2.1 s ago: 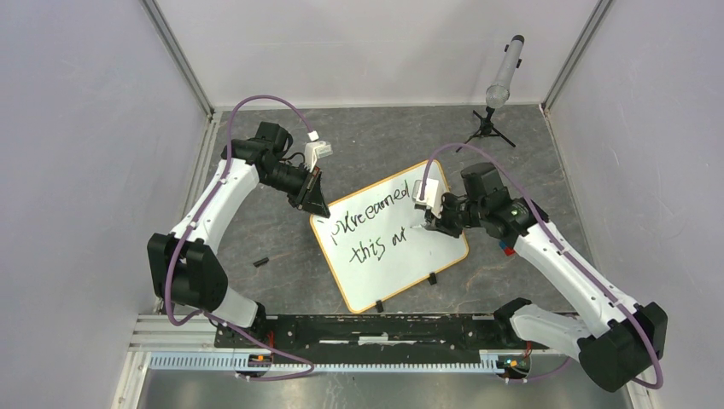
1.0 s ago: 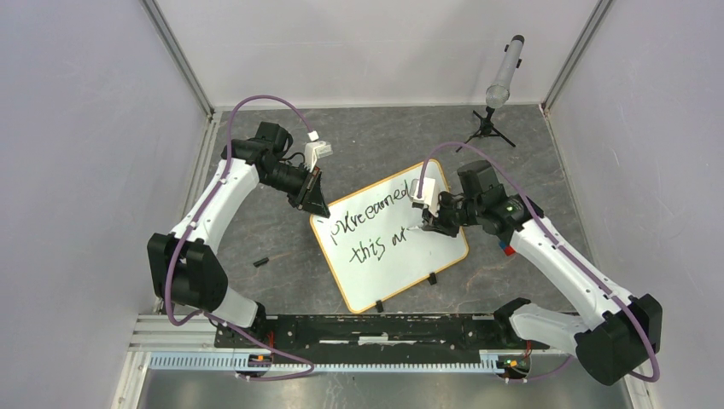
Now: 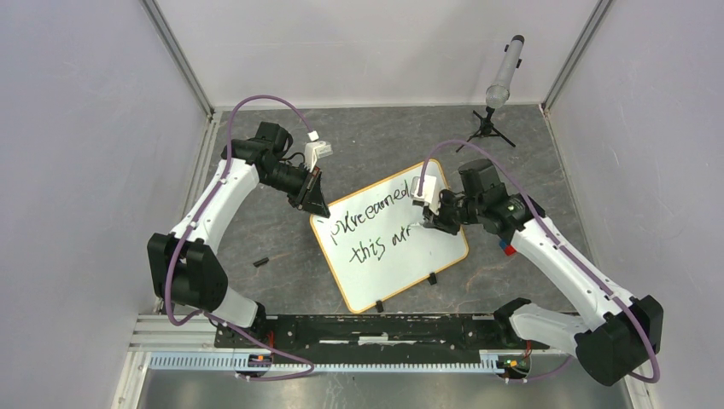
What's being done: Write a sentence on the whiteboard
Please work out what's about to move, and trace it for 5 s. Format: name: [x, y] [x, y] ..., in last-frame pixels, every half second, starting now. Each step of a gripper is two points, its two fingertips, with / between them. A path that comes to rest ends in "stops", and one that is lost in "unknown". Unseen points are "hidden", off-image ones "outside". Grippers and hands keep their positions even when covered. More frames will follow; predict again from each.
white marker pen: [427, 224] [430, 224] [434, 229] [437, 226] [435, 225] [429, 212] [429, 209] [433, 207] [431, 206] stops
robot's left gripper: [329, 214]/[330, 215] [329, 214]/[330, 215] [329, 214]/[330, 215] [329, 214]/[330, 215] [329, 214]/[330, 215] [322, 199]/[329, 206] [257, 178]/[272, 187] [242, 250]/[254, 262] [248, 257]/[257, 270] [256, 262]/[259, 269] [255, 252]/[255, 252]
robot's right gripper: [424, 222]/[425, 220] [429, 221]/[429, 219] [432, 230]/[432, 229] [434, 223]/[435, 221] [434, 225]/[435, 224] [426, 210]/[427, 208] [431, 204]/[432, 202] [435, 205]/[435, 203] [433, 203]/[433, 201] stops

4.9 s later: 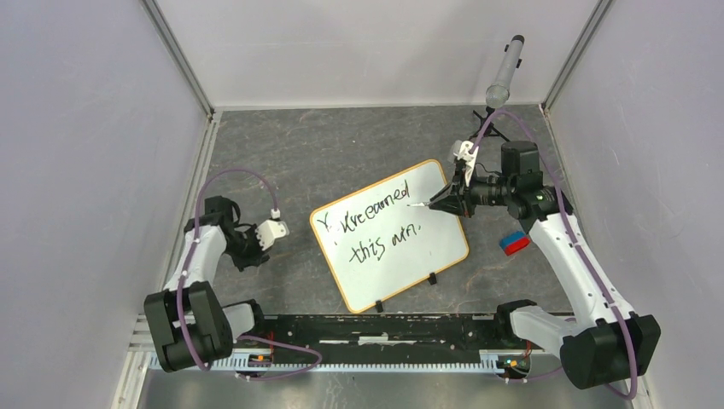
white marker pen: [429, 204] [422, 203] [417, 219] [408, 231] [404, 234] [402, 236] [402, 236] [401, 238] stops
black marker cap: [262, 260] hidden [339, 220] [358, 237] [365, 236] [370, 238] [370, 242] [366, 245] [368, 245] stops
robot's left gripper: [258, 262]/[258, 262] [264, 187]/[264, 187] [334, 223]/[334, 223] [353, 240]/[353, 240] [361, 237]/[361, 237] [363, 239]/[363, 239] [364, 242]/[364, 242] stops
robot's right gripper: [430, 202]/[431, 201] [424, 200]/[425, 198] [419, 217]/[420, 216] [410, 228]/[410, 227] [406, 231]/[406, 230] [405, 232]/[405, 231] [405, 234]/[405, 233] [404, 235]/[404, 234] stops

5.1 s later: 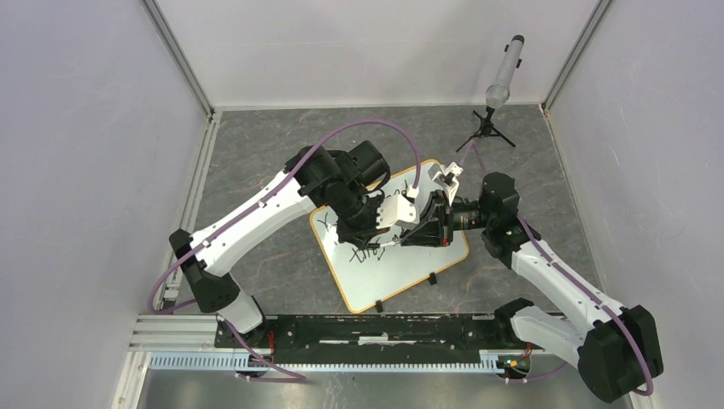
white marker pen: [398, 242] [397, 237] [396, 233] [397, 221] [395, 215] [393, 217] [390, 219] [387, 214] [387, 213] [372, 199] [294, 143]
black marker cap: [372, 246] [376, 240] [374, 236] [376, 226] [373, 218] [370, 218] [369, 220] [367, 217] [366, 216] [352, 206] [279, 168]
robot's left gripper: [365, 247]/[365, 247] [373, 242]/[373, 242] [370, 238]/[370, 238] [379, 215]/[380, 231] [365, 211]/[367, 228] [367, 226]/[367, 226] [366, 229]/[366, 230] [365, 205]/[367, 224] [368, 210]/[370, 227] [364, 213]/[364, 213] [280, 161]/[280, 161]
robot's right gripper: [400, 240]/[400, 238] [397, 232]/[396, 231] [392, 231]/[391, 229] [394, 213]/[394, 212] [393, 211]/[393, 210] [388, 214]/[388, 213] [385, 217]/[385, 215] [382, 214]/[382, 212] [381, 217]/[381, 216] [388, 211]/[390, 198] [454, 168]/[470, 145]

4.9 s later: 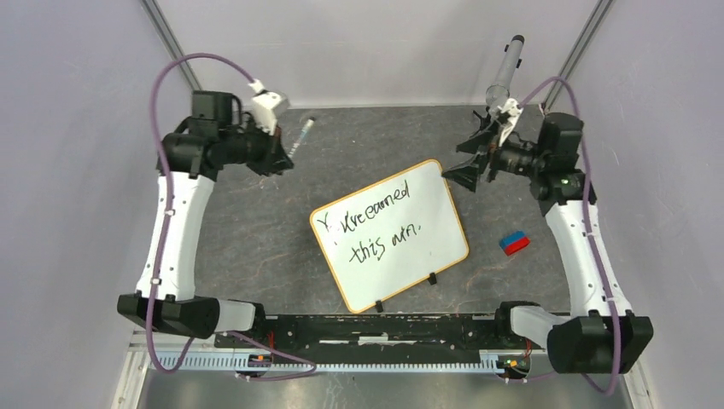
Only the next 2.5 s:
white marker pen: [301, 138] [241, 185] [227, 210] [227, 220] stops
black marker cap: [285, 163] [231, 208] [220, 230] [223, 241] stops
robot's left gripper: [293, 163]/[293, 163] [237, 208]/[237, 208] [224, 229]/[224, 229] [222, 238]/[227, 238] [217, 239]/[233, 239] [200, 168]/[230, 173]
robot's right gripper: [443, 171]/[457, 147] [503, 191]/[523, 177] [507, 209]/[527, 195] [506, 211]/[527, 195] [505, 212]/[525, 195] [533, 158]/[560, 140]

